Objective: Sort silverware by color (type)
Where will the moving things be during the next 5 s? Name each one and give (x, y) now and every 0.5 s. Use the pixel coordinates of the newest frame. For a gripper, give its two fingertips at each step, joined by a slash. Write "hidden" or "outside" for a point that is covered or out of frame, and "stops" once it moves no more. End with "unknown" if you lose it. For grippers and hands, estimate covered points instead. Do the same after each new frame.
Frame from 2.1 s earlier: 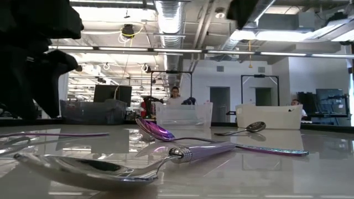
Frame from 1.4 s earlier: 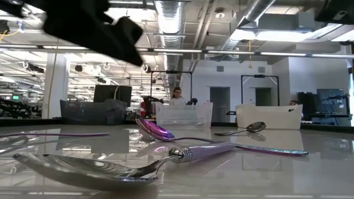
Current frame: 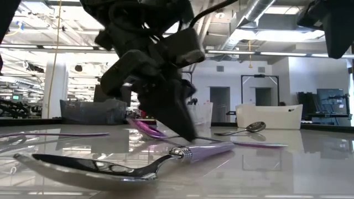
iridescent purple spoon: (200, 138) (152, 113) (104, 88) (95, 93) (96, 101) hidden hidden hidden hidden hidden hidden
robot's left gripper: (181, 151)/(181, 151) (145, 66)/(145, 66) (102, 80)/(102, 80) (100, 98)/(100, 98) (97, 100)/(98, 101) (96, 96)/(98, 99) (115, 78)/(116, 76) (115, 71)/(113, 69) (132, 92)/(124, 93) (151, 68)/(143, 67) (149, 72)/(141, 70)
robot's right gripper: outside/(336, 58) (346, 38)/(319, 51) (339, 34)/(313, 46) (339, 32)/(312, 46) (340, 34)/(313, 47) (336, 35)/(310, 47) (307, 45)/(289, 53) (258, 55)/(250, 60) outside outside outside

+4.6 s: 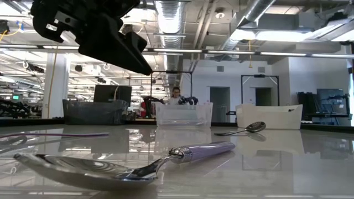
silver spoon: hidden hidden hidden hidden hidden (267, 100) (270, 108) hidden hidden hidden hidden
robot's left gripper: (150, 71)/(142, 69) (149, 72)/(142, 70) (150, 73)/(142, 71) (149, 73)/(143, 70) (146, 78)/(139, 77) (148, 90)/(142, 90) (142, 75)/(136, 75) (137, 75)/(131, 73) (119, 73)/(110, 71) (73, 99)/(63, 96) (66, 95)/(53, 91)
robot's right gripper: outside outside outside (285, 58)/(285, 58) (261, 79)/(261, 79) (271, 101)/(271, 100) (273, 102)/(272, 99) (270, 85)/(269, 83) (248, 66)/(241, 71) (208, 69)/(191, 73) (186, 98)/(153, 101)

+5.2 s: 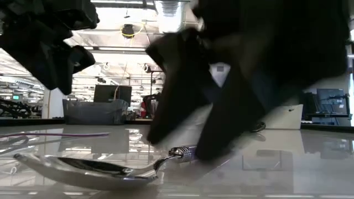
spoon with lavender handle: (128, 167) (148, 169) (197, 88) (183, 67) (189, 101) (186, 114) (185, 122) stops
silver spoon: (243, 130) (243, 130) (243, 130) (243, 130) (243, 130) (243, 130) (243, 130) (242, 130) (241, 130) (240, 130) (248, 99)
robot's left gripper: (67, 93)/(55, 89) (69, 91)/(57, 88) (75, 91)/(62, 89) (85, 88)/(73, 87) (93, 89)/(84, 89) (99, 91)/(90, 91) (94, 92)/(85, 91) (94, 91)/(85, 90) (98, 89)/(90, 87) (101, 87)/(94, 85) (103, 87)/(95, 85)
robot's right gripper: (183, 131)/(144, 124) (184, 189)/(169, 178) (182, 75)/(181, 75) (171, 62)/(171, 62) (182, 99)/(182, 99) (179, 97)/(180, 97) (194, 79)/(197, 82) (233, 85)/(227, 89) (240, 115)/(231, 114) (250, 141)/(242, 140) (251, 109)/(251, 109)

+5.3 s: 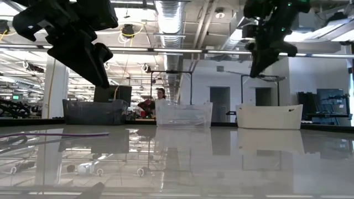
iridescent purple spoon: (40, 134) (40, 134) (40, 134) (40, 134) (40, 134) (40, 134) (40, 134) (67, 105) (106, 74) (98, 87) (97, 101)
robot's left gripper: (108, 86)/(101, 85) (108, 86)/(102, 84) (105, 87)/(98, 84) (104, 87)/(98, 84) (72, 95)/(67, 89) (28, 135)/(21, 132) (25, 148)/(20, 149) (78, 102)/(78, 102) (113, 74)/(113, 74) (99, 87)/(99, 87) (99, 101)/(99, 101)
robot's right gripper: (251, 79)/(251, 79) (259, 90)/(259, 90) (264, 98)/(264, 97) (261, 97)/(261, 96) (261, 93)/(262, 94) (270, 78)/(268, 80) (277, 73)/(276, 75) (261, 41)/(259, 43) (255, 60)/(253, 61) (245, 65)/(244, 66) (254, 62)/(252, 64)

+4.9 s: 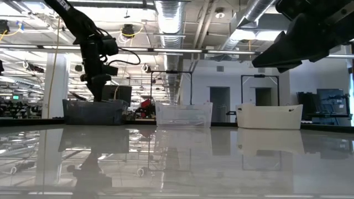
robot's left gripper: (99, 100)/(99, 100) (97, 100)/(98, 101) (119, 70)/(120, 68) (120, 22)/(117, 17) (101, 35)/(97, 29) (95, 38)/(93, 31) (96, 43)/(93, 37) (94, 60)/(91, 55) stops
robot's right gripper: (254, 62)/(251, 64) (254, 64)/(252, 66) (238, 47)/(237, 48) outside (267, 39)/(267, 39) (276, 49)/(276, 49) (277, 52)/(277, 52) (274, 58)/(273, 59) stops

